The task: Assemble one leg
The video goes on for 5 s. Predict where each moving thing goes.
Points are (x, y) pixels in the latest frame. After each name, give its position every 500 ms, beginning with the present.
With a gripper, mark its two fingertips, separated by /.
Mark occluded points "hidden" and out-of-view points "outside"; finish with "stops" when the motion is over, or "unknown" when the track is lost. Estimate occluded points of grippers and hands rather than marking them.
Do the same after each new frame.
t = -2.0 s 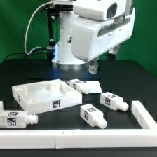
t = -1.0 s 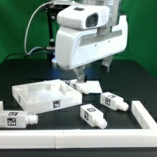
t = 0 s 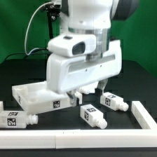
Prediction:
white table leg: (93, 116) (95, 116) (96, 116) (96, 116) (97, 116) (110, 75) (110, 79) (116, 76) (116, 78) (115, 87) (115, 90)
gripper: (77, 103)/(96, 95) (76, 118)/(95, 109) (82, 116)/(101, 107) (88, 120)/(107, 111) (94, 117)/(102, 113) (107, 76)/(115, 74) (107, 80)/(115, 78) (113, 75)/(121, 74) (115, 78)/(122, 77) (112, 88)/(119, 86) (110, 89)/(121, 86)

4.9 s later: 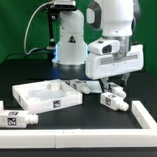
white table leg: (114, 101) (114, 101) (114, 101) (113, 102) (112, 102) (115, 95) (125, 79) (133, 79) (135, 84) (133, 88) (132, 88)
gripper: (112, 88)/(120, 86) (106, 81)/(123, 77) (110, 86)/(127, 81) (108, 99)/(124, 93) (105, 109)/(121, 102) (112, 104)/(119, 101) (124, 82)/(131, 80) (131, 80)/(138, 79) (135, 89)/(142, 87) (131, 92)/(139, 89) (126, 79)/(140, 75)

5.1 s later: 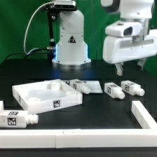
white square tabletop: (47, 95) (47, 95) (47, 95) (47, 95) (47, 95) (47, 95) (47, 95) (47, 95) (46, 96) (47, 95) (57, 91)
gripper: (123, 74)/(137, 71) (96, 64)/(112, 60) (95, 65)/(112, 61) (52, 73)/(72, 68) (52, 74)/(72, 69) (12, 90)/(33, 84) (12, 90)/(33, 84) (10, 93)/(32, 87) (7, 101)/(28, 95) (16, 99)/(20, 98) (30, 92)/(32, 91)

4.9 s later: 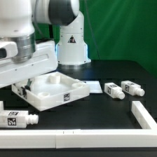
white square tabletop: (51, 90) (82, 97) (94, 105) (105, 111) (111, 114) (109, 114) (109, 115) (110, 117) stops
gripper: (24, 93)/(26, 93) (51, 96)/(53, 96) (69, 104)/(72, 104) (68, 104)/(70, 104) (73, 110)/(75, 110) (72, 110)/(74, 110) (72, 110)/(74, 110) (73, 116)/(75, 116) (65, 104)/(87, 104) (67, 91)/(93, 91) (76, 82)/(99, 80)

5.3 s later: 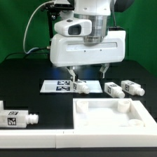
white table leg: (79, 86) (79, 86) (80, 87) (81, 87) (81, 87) (81, 87) (80, 86) (78, 85) (76, 87) (73, 89) (75, 90)
gripper: (76, 81)/(98, 79) (74, 80)/(93, 78) (73, 81)/(93, 79) (72, 85)/(92, 83) (74, 86)/(91, 83) (74, 87)/(88, 85) (77, 87)/(84, 85) (79, 85)/(83, 83) (77, 88)/(76, 85) (77, 88)/(73, 85) (84, 88)/(76, 86)

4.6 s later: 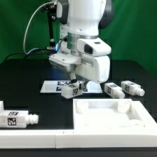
white table leg: (73, 90) (76, 91) (76, 91) stops
gripper: (79, 88)/(73, 85) (83, 88)/(75, 86) (82, 90)/(73, 87) (82, 90)/(73, 88) (86, 90)/(68, 86) (81, 80)/(67, 71) (82, 81)/(77, 73) (78, 81)/(80, 74) (71, 78)/(88, 75) (71, 77)/(91, 75) (67, 80)/(90, 82)

